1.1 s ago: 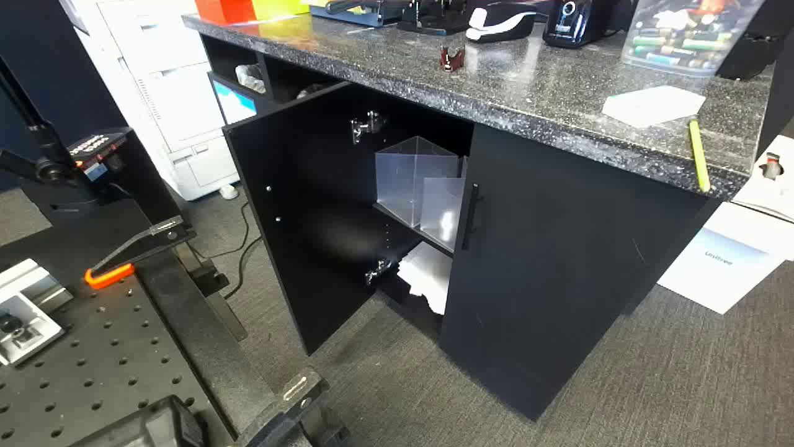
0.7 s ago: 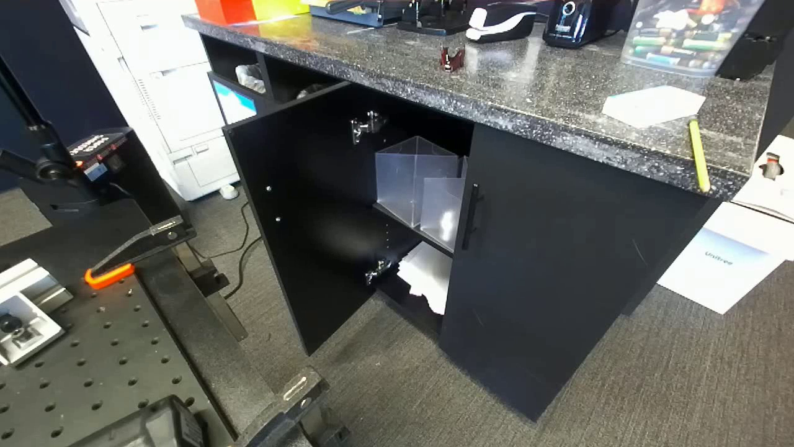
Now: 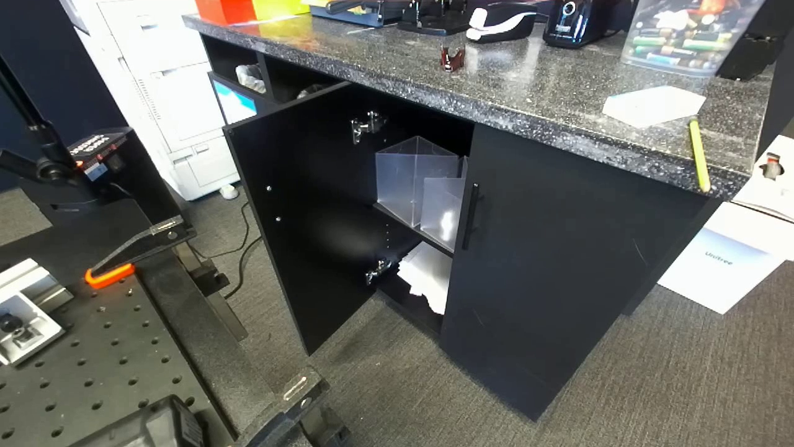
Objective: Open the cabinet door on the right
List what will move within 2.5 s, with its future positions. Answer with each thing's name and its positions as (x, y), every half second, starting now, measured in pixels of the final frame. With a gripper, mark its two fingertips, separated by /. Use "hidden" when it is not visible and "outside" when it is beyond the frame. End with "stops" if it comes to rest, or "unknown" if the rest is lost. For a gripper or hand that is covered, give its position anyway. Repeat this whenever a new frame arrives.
gripper: outside (448, 134)/(380, 107) (485, 206)/(432, 179) (497, 222)/(451, 196) (493, 219)/(452, 195) (482, 216)/(453, 200)

